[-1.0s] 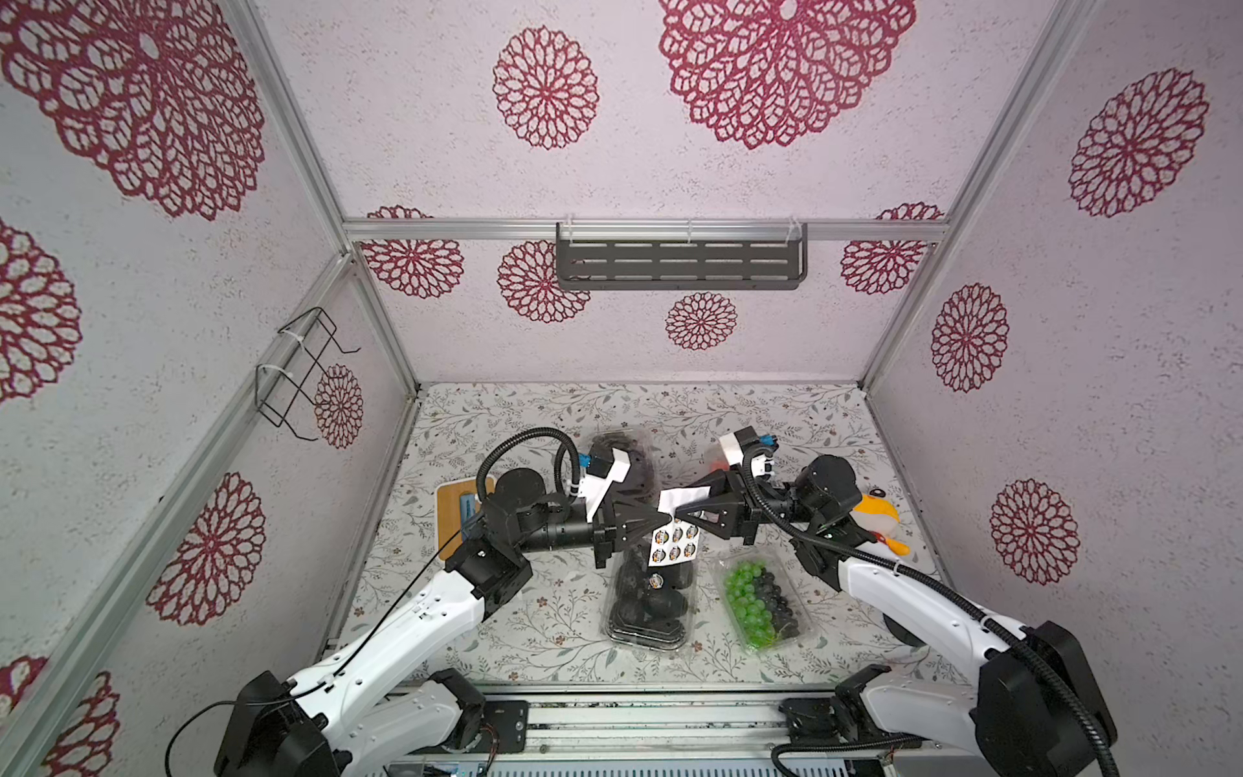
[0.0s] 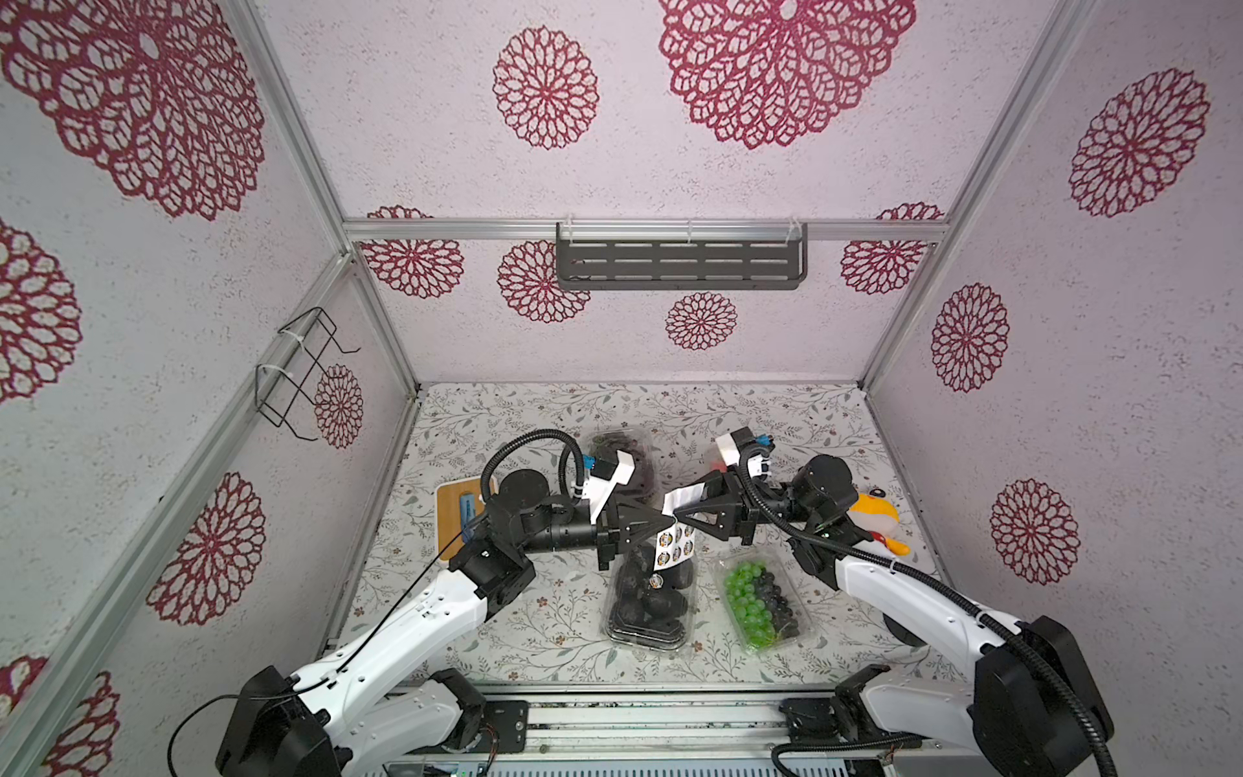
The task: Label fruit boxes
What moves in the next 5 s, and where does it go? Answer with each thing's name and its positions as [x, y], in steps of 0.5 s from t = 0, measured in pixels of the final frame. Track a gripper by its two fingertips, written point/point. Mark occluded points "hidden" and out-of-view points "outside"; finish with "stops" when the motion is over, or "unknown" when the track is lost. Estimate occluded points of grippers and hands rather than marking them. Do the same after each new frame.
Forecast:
white sticker sheet: [678, 526] [680, 528] [680, 524] [680, 527] [679, 528] [678, 528] [674, 524] [670, 518] [664, 515] [658, 511] [655, 507]
robot's left gripper: [671, 522]/[672, 522] [671, 520]/[671, 521] [670, 518]/[670, 519] [661, 507]/[667, 528] [662, 496]/[667, 505] [668, 505]/[668, 505] [670, 505]/[670, 505] [661, 495]/[661, 495] [653, 484]/[654, 485] stops
robot's right gripper: [673, 515]/[669, 499] [672, 517]/[667, 501] [671, 514]/[670, 510] [670, 516]/[669, 515] [668, 520]/[668, 519] [666, 521]/[666, 520] [662, 522]/[660, 514] [676, 507]/[677, 488] [669, 511]/[678, 487] [650, 509]/[658, 489] [650, 506]/[654, 494]

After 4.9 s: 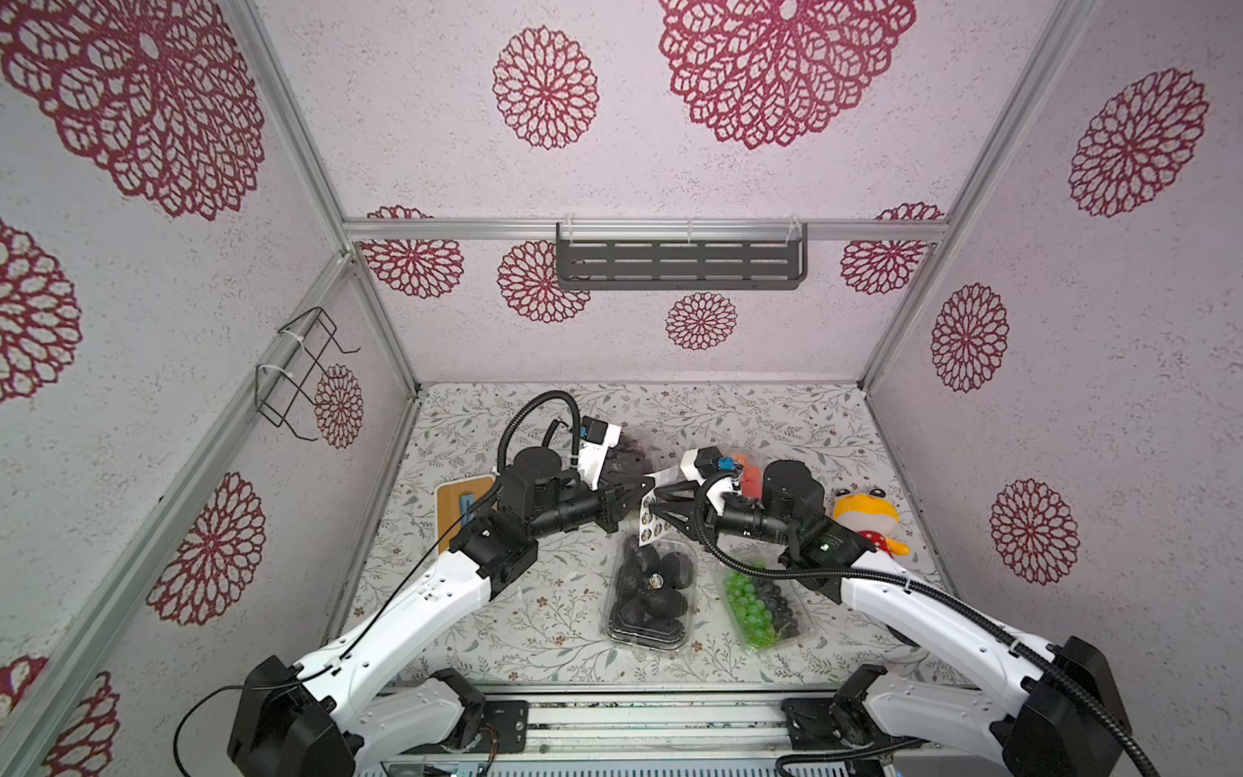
white sticker sheet: [656, 509] [651, 499] [647, 496] [644, 493] [627, 512] [601, 547] [580, 575] stops
robot's left gripper: [652, 482]/[652, 482] [653, 480]/[654, 480] [652, 479]/[653, 479] [636, 467]/[637, 467] [591, 505]/[591, 505] [566, 542]/[567, 542] [558, 558]/[559, 558] [547, 558]/[549, 557] [541, 556]/[553, 553] [539, 555]/[553, 551] [527, 555]/[559, 547]
robot's right gripper: [650, 507]/[654, 493] [649, 506]/[652, 498] [650, 500]/[651, 499] [652, 509]/[653, 508] [661, 487]/[661, 486] [743, 546]/[744, 546] [762, 594]/[763, 594] [760, 601]/[761, 601] [763, 595]/[764, 595] [760, 602]/[771, 597] [762, 598]/[778, 591]

